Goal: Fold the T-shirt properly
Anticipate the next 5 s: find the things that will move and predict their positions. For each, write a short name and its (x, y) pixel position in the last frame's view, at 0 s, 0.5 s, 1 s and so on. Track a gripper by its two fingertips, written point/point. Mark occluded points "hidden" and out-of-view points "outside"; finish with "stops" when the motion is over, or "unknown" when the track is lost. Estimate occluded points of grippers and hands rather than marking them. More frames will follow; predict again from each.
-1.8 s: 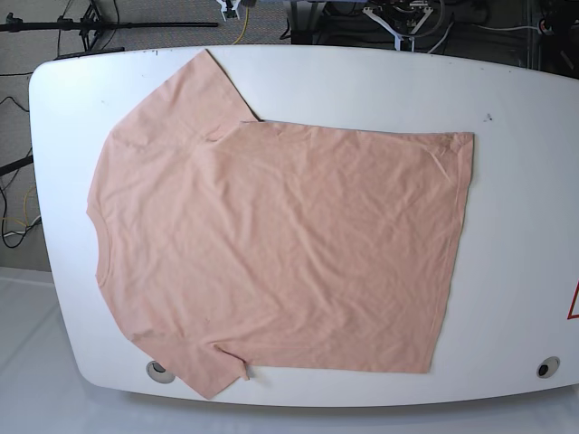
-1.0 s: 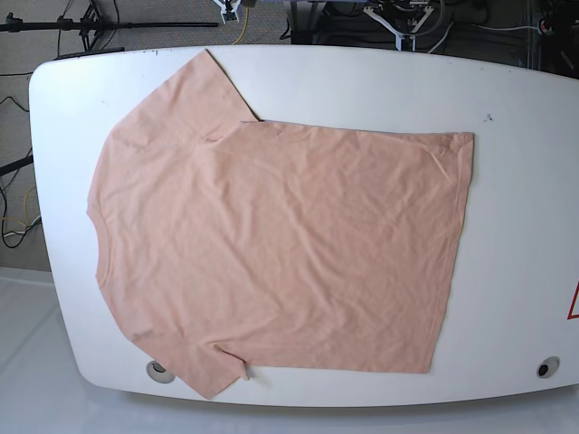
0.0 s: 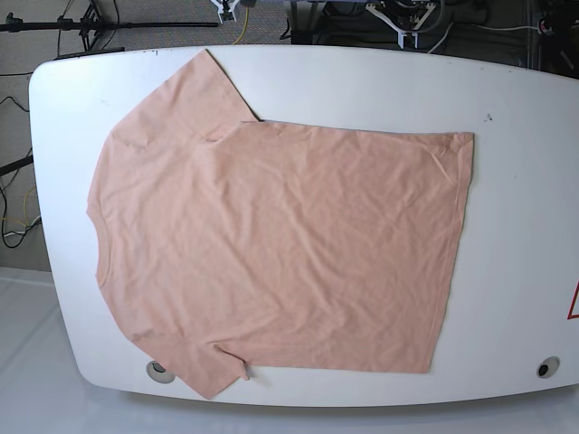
robot's left gripper: (393, 30)/(393, 30) (394, 23)/(393, 23) (423, 13)/(423, 13) (421, 8)/(421, 8) outside outside outside (505, 31)/(504, 31) (497, 60)/(496, 60) (496, 72)/(495, 72) (494, 87)/(493, 87)
robot's right gripper: outside outside outside outside outside outside outside (134, 15)/(134, 15) (115, 70)/(115, 70) (96, 92)/(95, 92) (89, 114)/(88, 114)

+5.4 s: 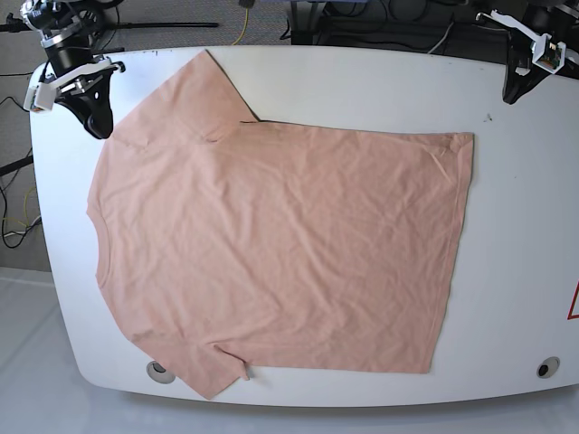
robot's left gripper: (513, 101)/(512, 101) (519, 100)/(519, 99) (519, 117)/(510, 113) (505, 123)/(485, 114) (507, 126)/(488, 118) (499, 130)/(492, 127) (503, 138)/(488, 133) (505, 148)/(490, 143) (501, 144)/(485, 140) (514, 141)/(500, 140) (526, 138)/(514, 138)
robot's right gripper: (101, 139)/(98, 139) (91, 136)/(83, 135) (95, 133)/(87, 132) (100, 130)/(91, 130) (112, 125)/(99, 124) (131, 105)/(120, 102) (129, 103)/(120, 100) (134, 116)/(124, 112) (151, 110)/(142, 106) (155, 105)/(146, 101) (167, 105)/(158, 102)

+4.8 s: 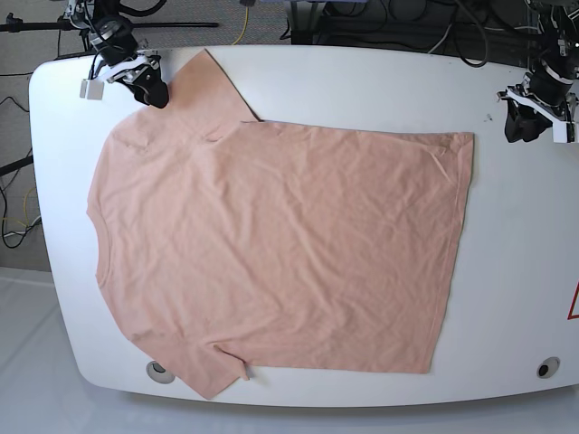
robot's left gripper: (526, 141)/(513, 141) (537, 132)/(526, 134) (536, 134)/(525, 135) (530, 127)/(519, 129) (520, 117)/(505, 118) (520, 119)/(501, 120) (516, 120)/(501, 122) (509, 125)/(492, 127) (508, 130)/(489, 132) (496, 135)/(480, 137) (486, 142)/(469, 143)
robot's right gripper: (163, 105)/(154, 102) (165, 104)/(156, 101) (169, 103)/(159, 101) (172, 100)/(170, 100) stops

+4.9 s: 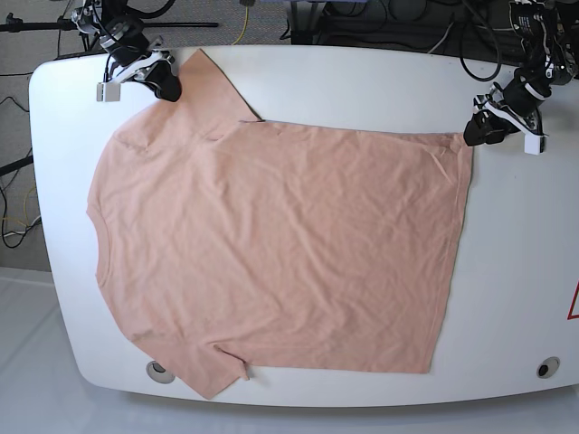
robot's left gripper: (489, 142)/(472, 143) (477, 143)/(458, 144) (467, 143)/(452, 143) (455, 142)/(451, 142) (458, 142)/(457, 142) (455, 140)/(454, 140) (456, 137)/(456, 137) (457, 133)/(456, 133) (476, 139)/(475, 139) (491, 150)/(491, 150) (490, 166)/(489, 166)
robot's right gripper: (173, 98)/(173, 98) (173, 98)/(173, 98) (173, 98)/(173, 98) (173, 100)/(173, 100) (173, 101)/(172, 101) (172, 98)/(172, 98) (159, 101)/(159, 101) (142, 115)/(141, 115) (133, 114)/(132, 113) (137, 116)/(136, 116) (139, 124)/(139, 124)

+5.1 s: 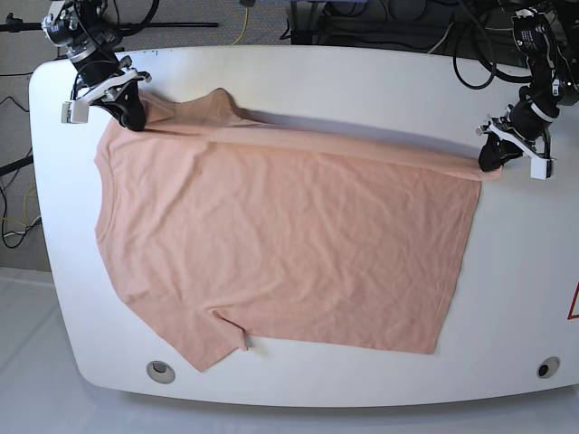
peach T-shirt: (271, 230) (271, 235) (271, 240) (271, 243) (270, 248) (269, 250) stops
robot's left gripper: (490, 170)/(489, 170) (490, 178)/(489, 178) (489, 195)/(488, 195) (484, 201)/(483, 201) (487, 213)/(487, 213) (482, 218)/(481, 218) (475, 225)/(474, 225) (478, 235)/(477, 235) (493, 235)/(483, 237) (502, 241)/(485, 244) (509, 243)/(492, 245)
robot's right gripper: (139, 130)/(138, 130) (138, 144)/(138, 144) (140, 163)/(139, 163) (146, 185)/(146, 185) (146, 212)/(146, 212) (147, 217)/(146, 217) (148, 217)/(147, 217) (148, 223)/(148, 223) (158, 228)/(141, 226) (150, 231)/(124, 229) (127, 220)/(99, 220)

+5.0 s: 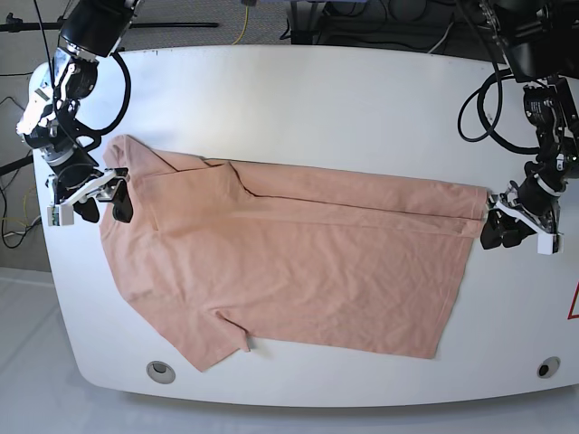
robot's left gripper: (509, 243)/(492, 245) (518, 214)/(501, 214) (503, 193)/(483, 191) (488, 186)/(468, 183) (492, 186)/(473, 183) (497, 183)/(479, 183) (496, 189)/(478, 189) (507, 201)/(489, 202) (507, 203)/(489, 203) (496, 190)/(489, 190) (501, 190)/(487, 191)
robot's right gripper: (127, 220)/(99, 220) (124, 199)/(95, 200) (125, 191)/(97, 191) (108, 182)/(82, 178) (106, 176)/(82, 169) (111, 180)/(89, 172) (113, 180)/(91, 173) (118, 182)/(95, 175) (127, 186)/(105, 178) (131, 188)/(109, 180) (132, 189)/(111, 181)

